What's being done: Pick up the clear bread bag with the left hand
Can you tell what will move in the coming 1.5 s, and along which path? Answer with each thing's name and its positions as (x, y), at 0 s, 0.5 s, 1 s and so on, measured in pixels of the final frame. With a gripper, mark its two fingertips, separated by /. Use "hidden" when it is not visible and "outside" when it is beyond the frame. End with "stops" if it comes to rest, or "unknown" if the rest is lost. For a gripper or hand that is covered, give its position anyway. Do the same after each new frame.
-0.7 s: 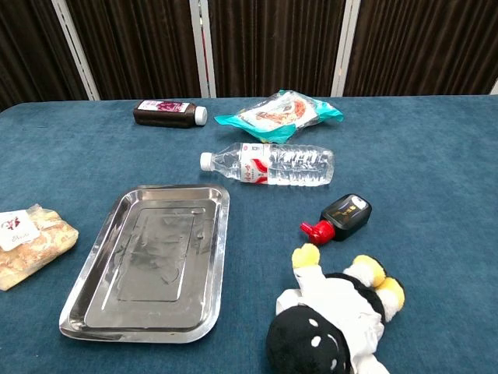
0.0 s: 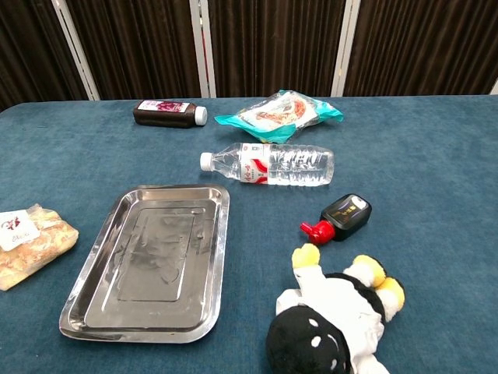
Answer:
clear bread bag: (31, 246) (31, 246) (19, 258) (30, 166)
black robot gripper: outside (18, 183)/(0, 226) (16, 226)/(8, 270) (23, 132)/(19, 177)

